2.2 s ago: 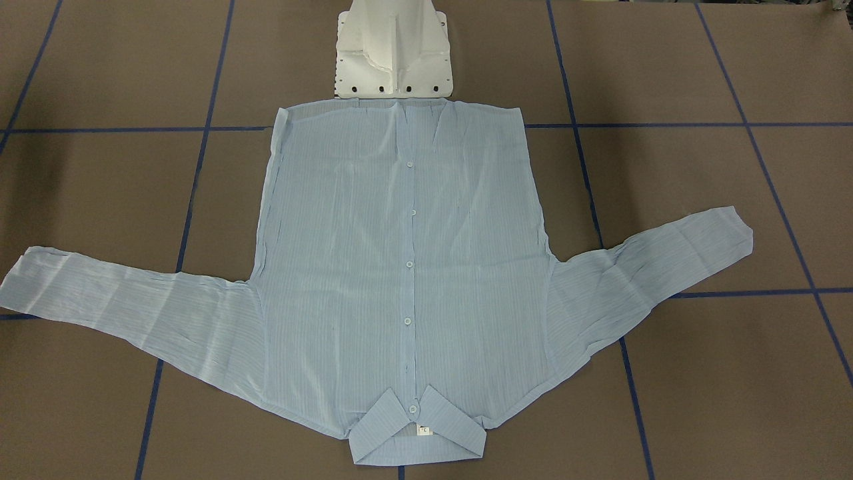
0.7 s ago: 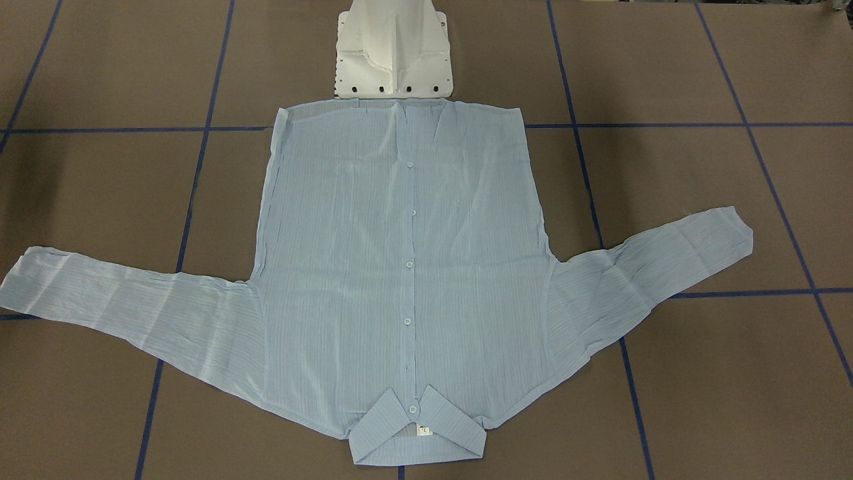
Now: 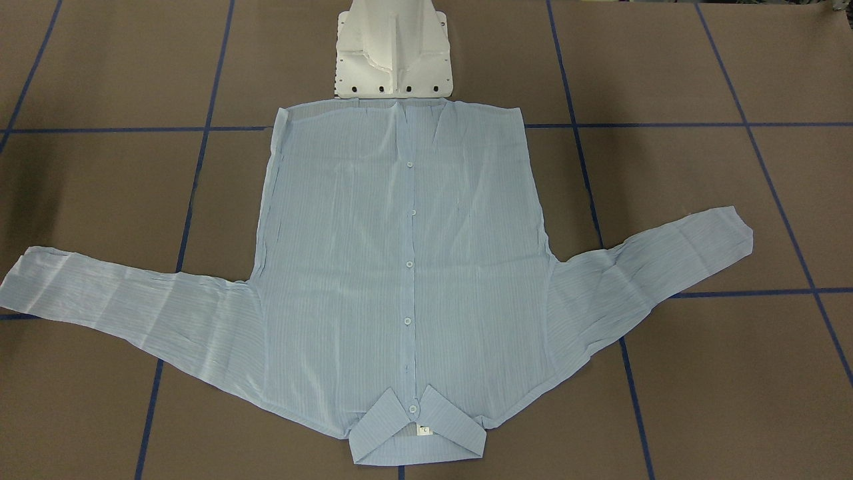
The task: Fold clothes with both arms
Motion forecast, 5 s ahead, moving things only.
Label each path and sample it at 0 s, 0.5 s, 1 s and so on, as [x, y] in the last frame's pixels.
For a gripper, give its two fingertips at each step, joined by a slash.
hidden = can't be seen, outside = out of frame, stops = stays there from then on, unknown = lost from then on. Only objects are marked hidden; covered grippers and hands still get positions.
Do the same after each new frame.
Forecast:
light blue button-up shirt: [397, 280] [397, 280] [397, 280] [397, 280] [397, 280] [397, 280] [403, 280] [411, 279] [419, 279] [425, 279] [429, 278]
robot's right gripper: outside [5, 286]/outside [12, 288]/outside [19, 301]/outside [21, 303]/outside [18, 301]/outside [9, 301]/[9, 301] [49, 297]/[49, 297] [214, 294]/[214, 294] [370, 320]/[370, 320] [455, 290]/[454, 290]

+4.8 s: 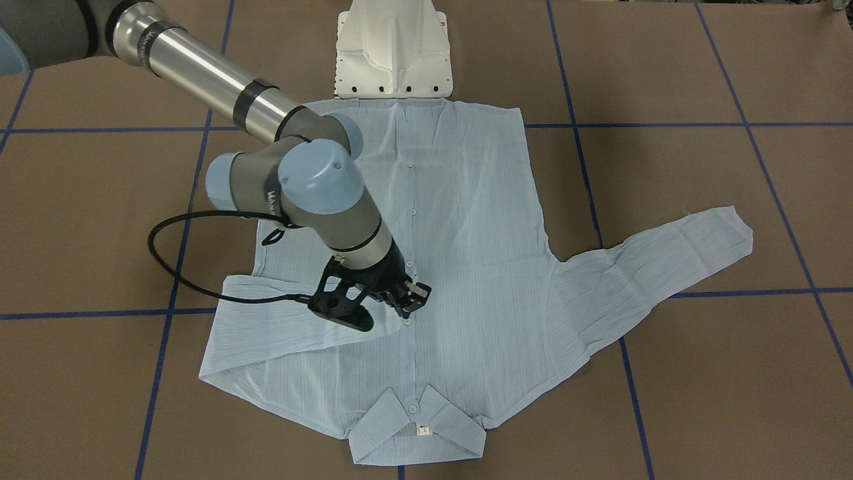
robot's left gripper: outside outside outside [844, 228]/[794, 215] [806, 247]/[762, 238] [782, 246]/[746, 238] [762, 241]/[734, 234] [750, 238]/[732, 233] [717, 229]/[717, 229] [636, 229]/[636, 229] [483, 225]/[483, 225]
robot's right gripper: [430, 304]/[430, 304] [468, 282]/[467, 282] [475, 283]/[474, 282] [498, 291]/[465, 282] [489, 294]/[441, 279] [450, 300]/[404, 286] [439, 297]/[394, 283] [439, 297]/[394, 283] [421, 303]/[377, 288] [335, 322]/[296, 301] [234, 344]/[196, 322]

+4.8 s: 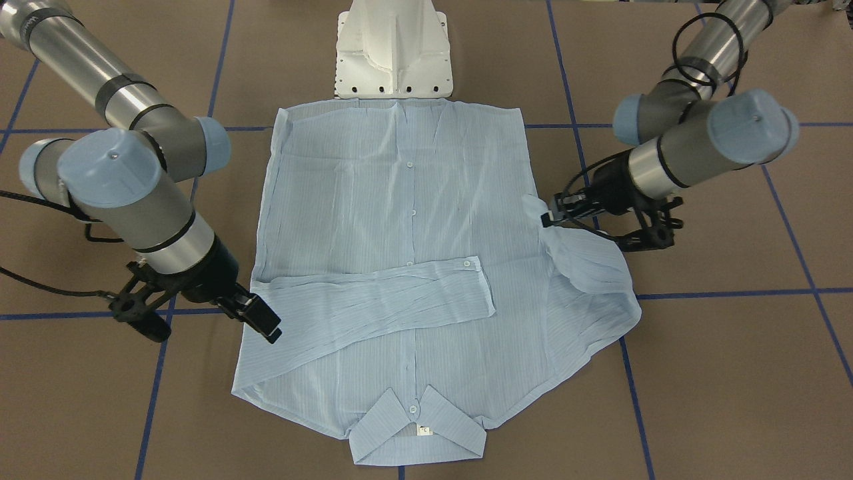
robot's left gripper: [547, 224]/[547, 224] [402, 240]/[402, 241] [344, 250]/[343, 250] [339, 243]/[313, 246] [385, 215]/[348, 217] [437, 201]/[404, 200] [443, 203]/[410, 202] [443, 202]/[410, 202] [443, 202]/[410, 202] [444, 203]/[411, 203] [450, 200]/[418, 199]
robot's right gripper: [278, 337]/[241, 315] [198, 342]/[160, 321] [173, 335]/[136, 315] [180, 323]/[144, 304] [263, 241]/[227, 227] [309, 136]/[273, 122] [306, 110]/[272, 97] [296, 127]/[266, 113] [299, 126]/[275, 116] [295, 123]/[281, 117] [287, 120]/[287, 120]

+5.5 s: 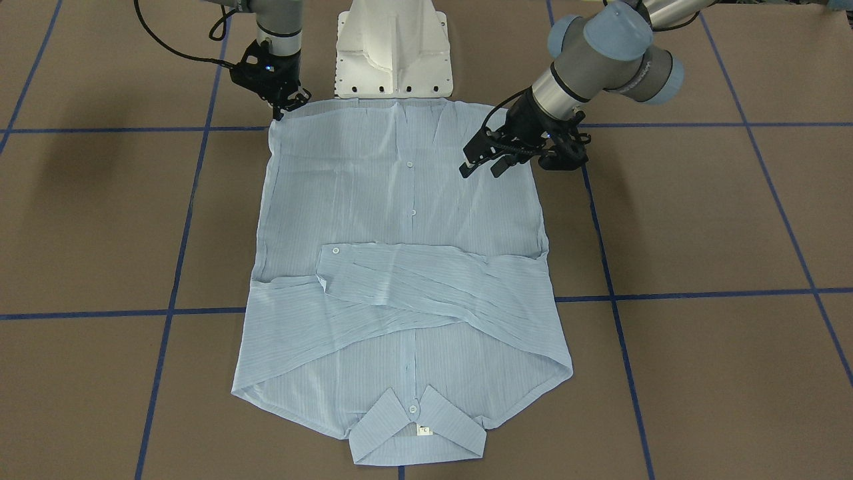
robot's left gripper: [490, 177]/[461, 176] [498, 144]/[473, 147] [520, 133]/[496, 137] [533, 124]/[510, 129] [527, 116]/[505, 123] [522, 118]/[508, 122] [523, 116]/[506, 121] [520, 113]/[506, 117] [513, 114]/[513, 114] [509, 97]/[509, 97] [505, 85]/[505, 85]
robot's right gripper: [279, 119]/[279, 119] [275, 118]/[275, 118] [274, 118]/[274, 118] [275, 118]/[275, 118] [275, 117]/[275, 117] [277, 117]/[277, 117] [277, 117]/[277, 117] [278, 117]/[278, 117] [278, 117]/[278, 117] [275, 107]/[275, 107] [268, 103]/[268, 103]

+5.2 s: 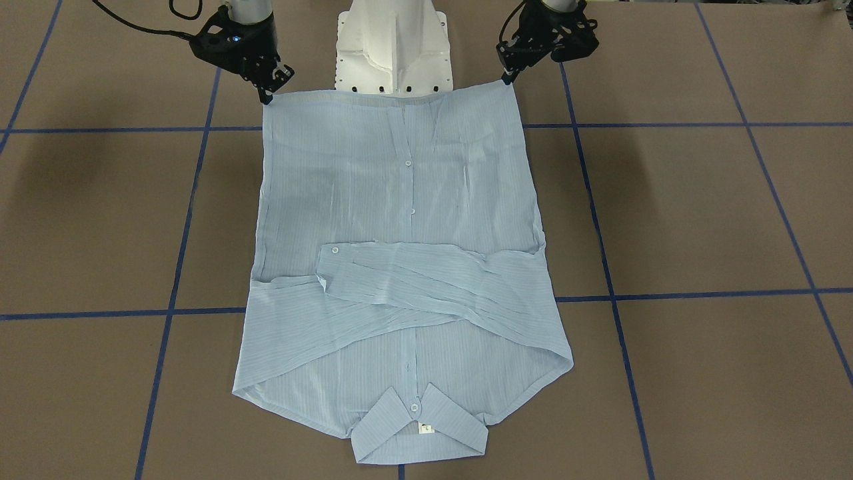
light blue button-up shirt: [403, 269] [404, 290] [405, 311] [407, 332] stops
robot's left gripper: [510, 96]/[510, 96] [538, 169]/[538, 169] [566, 257]/[566, 257] [582, 340]/[582, 340] [581, 363]/[581, 363] [577, 365]/[577, 365] [581, 363]/[572, 366] [584, 353]/[566, 358] stops
robot's right gripper: [267, 109]/[267, 109] [258, 159]/[258, 159] [241, 250]/[241, 250] [239, 346]/[239, 346] [235, 370]/[235, 370] [234, 371]/[234, 371] [249, 369]/[227, 354] [251, 317]/[211, 293] [267, 274]/[238, 248] [264, 264]/[243, 241] [269, 261]/[252, 240]

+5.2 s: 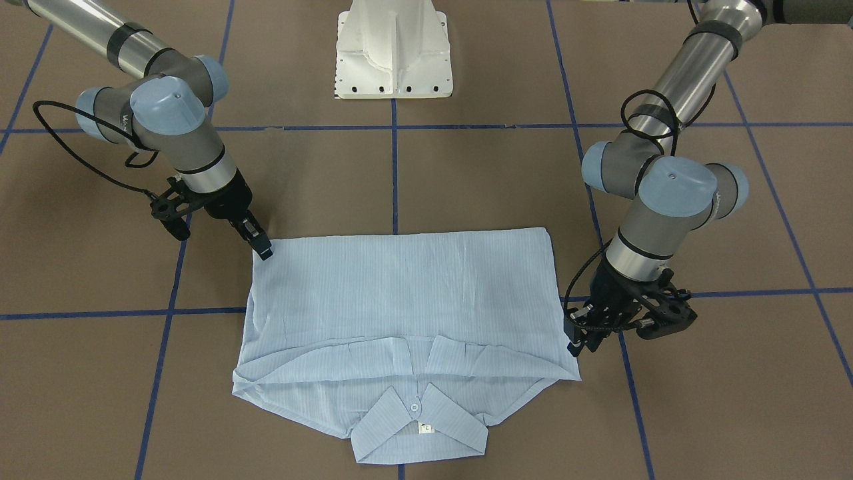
light blue button-up shirt: [407, 335] [385, 311] [363, 279] [337, 231] [316, 191] [316, 191] [316, 191] [316, 191] [324, 199] [349, 224] [363, 239]
robot's left gripper: [589, 350]/[572, 354] [589, 349]/[573, 354] [586, 347]/[570, 351] [574, 318]/[558, 321] [528, 261]/[512, 263] [474, 206]/[456, 211] [468, 191]/[450, 198] [469, 192]/[452, 199] [463, 203]/[463, 203] [487, 268]/[487, 268] [500, 374]/[500, 375]
robot's right gripper: [269, 257]/[257, 244] [264, 234]/[264, 233] [242, 143]/[242, 143] [257, 54]/[256, 54] [271, 43]/[245, 25] [261, 110]/[233, 83] [235, 185]/[216, 156] [226, 195]/[209, 166] [227, 196]/[209, 167] [237, 197]/[218, 170] [252, 198]/[232, 173]

